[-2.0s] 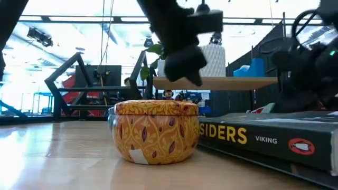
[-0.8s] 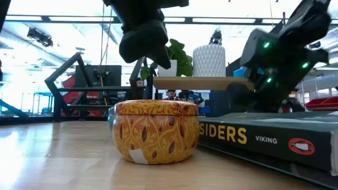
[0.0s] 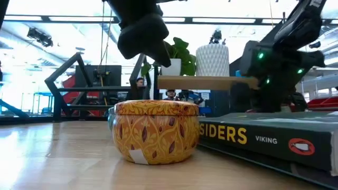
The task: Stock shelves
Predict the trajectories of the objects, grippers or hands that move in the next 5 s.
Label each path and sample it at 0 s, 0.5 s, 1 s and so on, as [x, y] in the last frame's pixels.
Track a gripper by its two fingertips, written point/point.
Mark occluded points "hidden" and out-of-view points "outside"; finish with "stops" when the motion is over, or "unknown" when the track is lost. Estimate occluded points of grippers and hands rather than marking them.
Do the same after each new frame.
blue patterned tin: [126, 121] [126, 121] [126, 121] [126, 121] [126, 121] [126, 121] [126, 121] [126, 121] [126, 121] hidden [186, 91]
left gripper: [169, 66]/[165, 63] [166, 62]/[163, 59] [167, 62]/[164, 59] [167, 62]/[164, 59] [168, 54]/[164, 52] [115, 13]/[110, 9] [115, 50]/[122, 46] [115, 88]/[135, 83] [113, 122]/[142, 115] [132, 117]/[148, 114] [193, 92]/[183, 89]
right gripper: [256, 115]/[271, 116] [292, 112]/[300, 111] [278, 113]/[295, 117] [262, 116]/[283, 118] [297, 106]/[302, 102] [259, 60]/[266, 61] [247, 61]/[253, 63] [235, 61]/[241, 65] [229, 62]/[233, 67] [227, 57]/[232, 62] [237, 9]/[241, 15]

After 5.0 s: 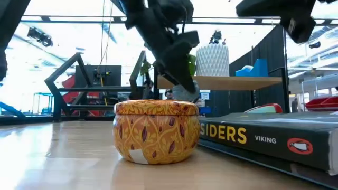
left gripper: [193, 92]/[183, 89] [193, 115]/[177, 113] [198, 100]/[186, 95] [196, 107]/[182, 104] [194, 115]/[179, 112] [193, 119]/[177, 117] outside outside outside outside outside
right gripper: [237, 9]/[241, 15] [241, 0]/[245, 3] [243, 0]/[246, 2] [243, 0]/[246, 3] [242, 0]/[245, 3] [242, 0]/[245, 3] outside [129, 20]/[175, 31] [136, 72]/[131, 84] [155, 101]/[138, 103] [156, 133]/[146, 121]

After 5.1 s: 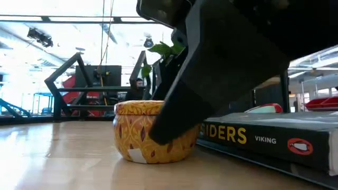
orange patterned tin: [156, 131] [147, 84] [198, 70] [218, 105] [216, 115] stops
The Outsiders paperback book: [259, 135] [259, 135] [259, 135] [259, 135] [259, 135] [259, 135] [259, 135] [259, 135] [251, 134] [217, 122] [180, 64]
left gripper: outside outside outside outside outside outside outside [111, 86]/[129, 74] [162, 129]/[187, 97] [165, 111]/[188, 87] [172, 50]/[181, 39]
right gripper: [156, 139]/[148, 124] [142, 75]/[153, 77] [192, 70]/[205, 68] [208, 107]/[231, 103] [205, 116]/[231, 115] [223, 104]/[240, 97] [267, 77]/[257, 52] [276, 68]/[274, 43] [290, 112]/[321, 118] [280, 123]/[305, 127] [281, 126]/[305, 130]

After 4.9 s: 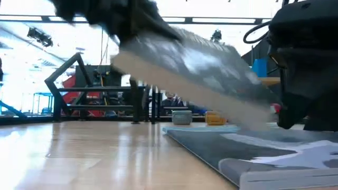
The Outsiders paperback book: [198, 75] [106, 22] [117, 43] [127, 63] [138, 79] [142, 77] [144, 74] stops
gray and teal softcover book: [266, 154] [266, 154] [262, 154] [258, 154] [255, 154] [255, 154] [255, 154] [255, 152] [255, 154] [203, 158] [111, 145]
black metal book rack: [97, 90] [97, 90] [97, 90] [97, 90] [98, 90] [103, 89] stops
left gripper: [172, 50]/[181, 39] outside outside outside [133, 63]/[140, 61] [138, 60]/[147, 58] [139, 48]/[149, 46] [137, 26]/[146, 23] outside [58, 74]/[64, 58] [72, 122]/[84, 108]
right gripper: [282, 127]/[306, 130] [278, 124]/[302, 128] [267, 120]/[290, 127] [256, 115]/[278, 127] [247, 112]/[268, 126] [247, 112]/[267, 126] [246, 106]/[266, 122] [245, 90]/[263, 112] [266, 87]/[281, 112] [262, 118]/[304, 128] [170, 91]/[195, 126]

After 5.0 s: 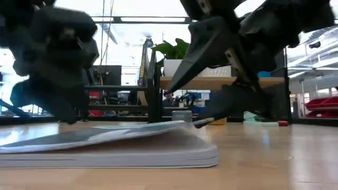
gray and teal softcover book: [111, 145] [145, 151] [180, 155] [136, 155] [110, 136] [98, 112] [100, 39] [112, 24] [125, 62] [135, 76] [139, 77]
left gripper: [72, 122]/[84, 108] [102, 132]/[117, 118] [124, 125]/[137, 102] [115, 132]/[130, 115] [118, 131]/[133, 118] [120, 109]/[129, 101] [109, 36]/[114, 30] [110, 20]/[115, 18] [122, 55]/[127, 55] [132, 66]/[140, 64] [137, 60]/[147, 57]
right gripper: [170, 91]/[195, 126] [163, 89]/[189, 122] [177, 49]/[201, 87] [228, 120]/[251, 134] [206, 133]/[228, 140] [198, 134]/[220, 140] [198, 134]/[219, 140] [195, 134]/[217, 140] [195, 134]/[217, 140] stops

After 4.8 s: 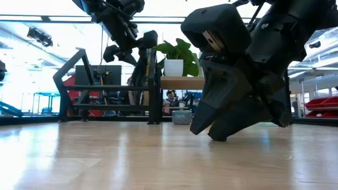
left gripper: [136, 64]/[146, 62] [139, 54]/[148, 50] [134, 34]/[142, 32] [112, 38]/[112, 34] [96, 42]/[91, 36] [104, 45]/[101, 38] [110, 35]/[108, 29] [126, 10]/[122, 8] [145, 4]/[140, 0] stops
right gripper: [194, 132]/[215, 139] [193, 132]/[214, 139] [192, 131]/[213, 139] [176, 71]/[195, 86] [163, 22]/[181, 43] outside [229, 19]/[238, 22] [226, 33]/[232, 35] [226, 42]/[231, 43] [223, 38]/[230, 40] [220, 44]/[227, 46]

